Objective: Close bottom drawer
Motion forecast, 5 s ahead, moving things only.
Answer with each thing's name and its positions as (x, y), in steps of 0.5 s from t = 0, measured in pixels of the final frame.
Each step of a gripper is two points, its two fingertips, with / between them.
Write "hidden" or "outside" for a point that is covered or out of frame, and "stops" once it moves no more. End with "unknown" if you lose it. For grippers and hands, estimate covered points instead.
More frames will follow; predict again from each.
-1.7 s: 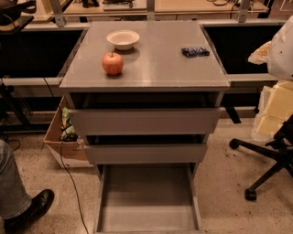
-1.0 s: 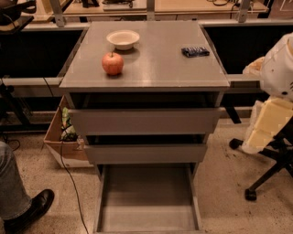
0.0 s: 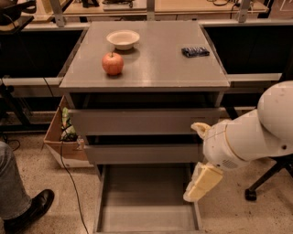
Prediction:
robot gripper with yellow fingers: (193, 126)/(188, 198) (186, 128)/(179, 199) (180, 129)/(171, 200) (163, 139)/(150, 206) (152, 145)/(138, 209) (143, 150)/(130, 209) (138, 153)/(125, 212) (135, 157)/(121, 217) (135, 165)/(120, 221) (137, 170)/(126, 223) (137, 171)/(128, 224)

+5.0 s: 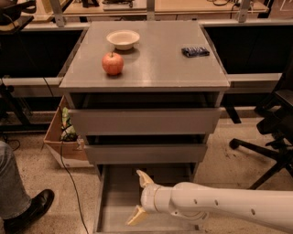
robot gripper with yellow fingers: (137, 171)/(128, 224) (144, 172)/(140, 223) (159, 178)/(157, 227) (175, 189)/(174, 232) (186, 201)/(185, 232) (185, 200)/(183, 232) (181, 198)/(178, 232) (177, 198)/(174, 232) (174, 201)/(174, 232) (172, 208)/(171, 229) (172, 204)/(170, 218)

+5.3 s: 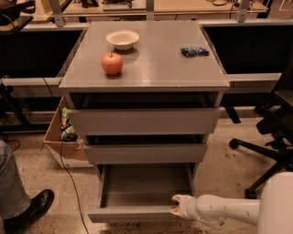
grey drawer: (147, 193) (147, 194) (147, 194) (147, 194) (147, 194) (147, 191) (147, 188) (147, 188) (146, 187) (146, 185) (146, 183)
robot gripper with yellow fingers: (173, 198)/(171, 211) (177, 187)/(172, 220) (176, 194)/(172, 220) (175, 208)/(172, 220) (175, 218)/(174, 221) (173, 213)/(172, 215) (170, 207)/(169, 209) (169, 206)/(168, 209) (167, 204)/(166, 206) (164, 200)/(163, 202) (162, 197)/(161, 199)

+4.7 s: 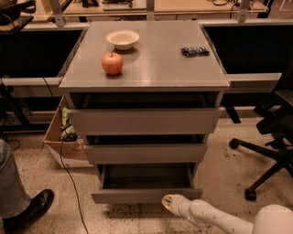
grey drawer: (146, 184) (146, 183) (146, 181) (147, 180) (147, 178) (147, 177) (147, 176) (146, 175) stops
robot gripper with yellow fingers: (163, 199)/(162, 201) (162, 196)/(161, 199) (159, 193)/(158, 195) (149, 190)/(148, 192) (143, 187)/(142, 189) (141, 184)/(141, 186) (138, 182)/(137, 184) (133, 179)/(133, 181) (133, 176)/(132, 178) (134, 176)/(133, 178) (153, 186)/(152, 188)

